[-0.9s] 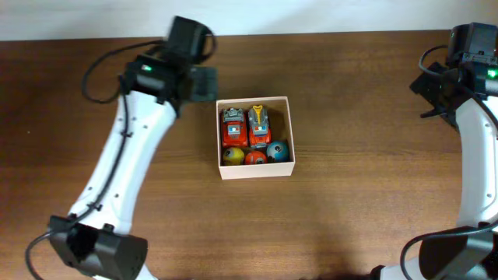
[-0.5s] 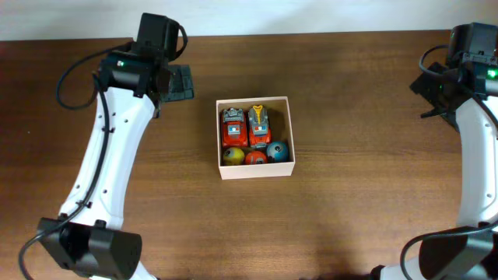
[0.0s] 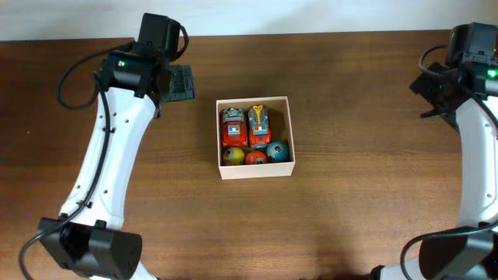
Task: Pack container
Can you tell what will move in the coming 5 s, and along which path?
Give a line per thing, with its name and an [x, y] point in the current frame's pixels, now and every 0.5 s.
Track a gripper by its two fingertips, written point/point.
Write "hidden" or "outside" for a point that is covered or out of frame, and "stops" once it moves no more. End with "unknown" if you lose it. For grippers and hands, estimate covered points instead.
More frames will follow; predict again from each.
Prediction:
robot's left gripper: [137, 91]/[180, 86] [127, 75]/[172, 66] [98, 127]/[139, 113] [113, 165]/[151, 156] [125, 177]/[164, 172] [127, 178]/[169, 177] stops
robot's right gripper: [427, 88]/[460, 118] [427, 88]/[460, 118] [427, 88]/[460, 118] [427, 88]/[460, 118] [427, 89]/[460, 118] [427, 88]/[460, 118] [427, 88]/[460, 118] [427, 88]/[460, 118] [417, 77]/[455, 108] [409, 99]/[457, 124] [395, 137]/[437, 151]

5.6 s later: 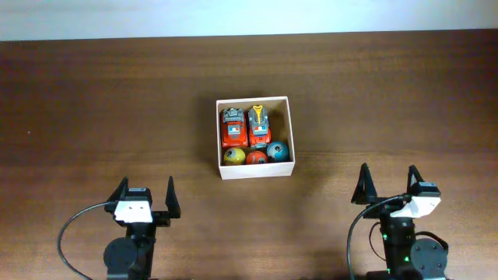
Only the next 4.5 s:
robot's right gripper: [364, 164]/[406, 166] [362, 163]/[403, 164] [348, 171]/[389, 166] [344, 174]/[385, 168] stops

